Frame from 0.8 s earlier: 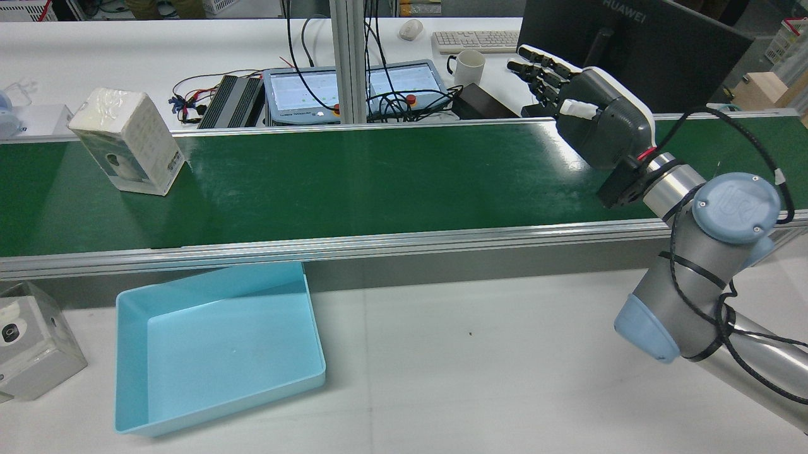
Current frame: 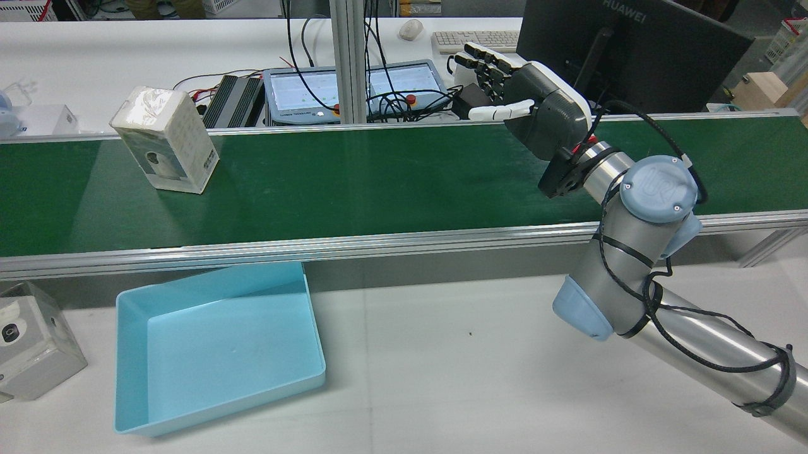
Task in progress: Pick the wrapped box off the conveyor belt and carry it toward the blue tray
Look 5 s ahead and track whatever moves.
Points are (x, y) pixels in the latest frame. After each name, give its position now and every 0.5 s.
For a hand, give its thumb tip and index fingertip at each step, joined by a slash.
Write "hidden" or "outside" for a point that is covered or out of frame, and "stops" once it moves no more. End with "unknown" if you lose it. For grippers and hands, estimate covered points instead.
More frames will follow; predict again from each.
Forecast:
wrapped white box: (167, 139) (192, 138) (215, 136) (241, 136) (265, 135) (287, 134) (311, 134) (334, 133) (356, 132) (380, 131) (379, 128)
blue plastic tray: hidden hidden (139, 453) (210, 450) (232, 449) stops
metal reacher tool: hidden hidden (202, 450) (178, 446) (106, 438) hidden hidden hidden hidden hidden hidden
five-fingered robot hand: (470, 113)/(465, 45) (444, 123)/(440, 52) (435, 128)/(430, 56) (432, 130)/(428, 58) (425, 140)/(421, 69) (421, 147)/(418, 75) (420, 148)/(418, 76) (417, 151)/(415, 80) (407, 157)/(408, 88) (389, 158)/(394, 96) (377, 149)/(387, 89)

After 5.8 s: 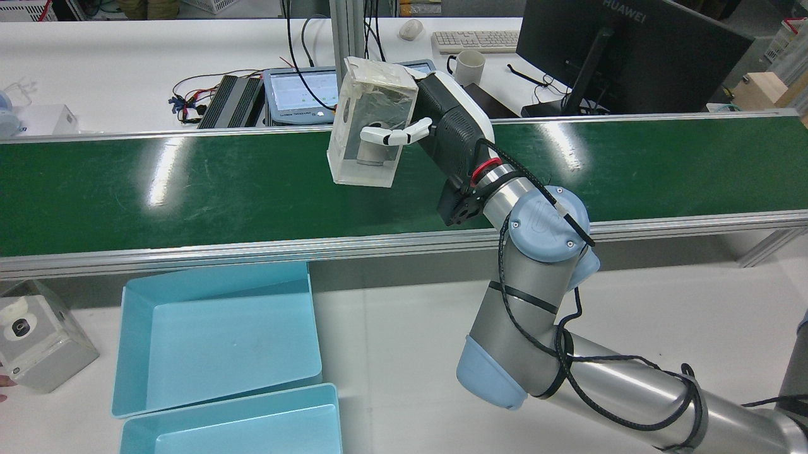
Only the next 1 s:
wrapped white box: (372, 122) (289, 216) (246, 263)
white box with camera picture: (40, 335) (17, 350) hidden
five-fingered robot hand: (361, 134)/(377, 73) (274, 224)/(284, 156) (238, 291)/(246, 208)

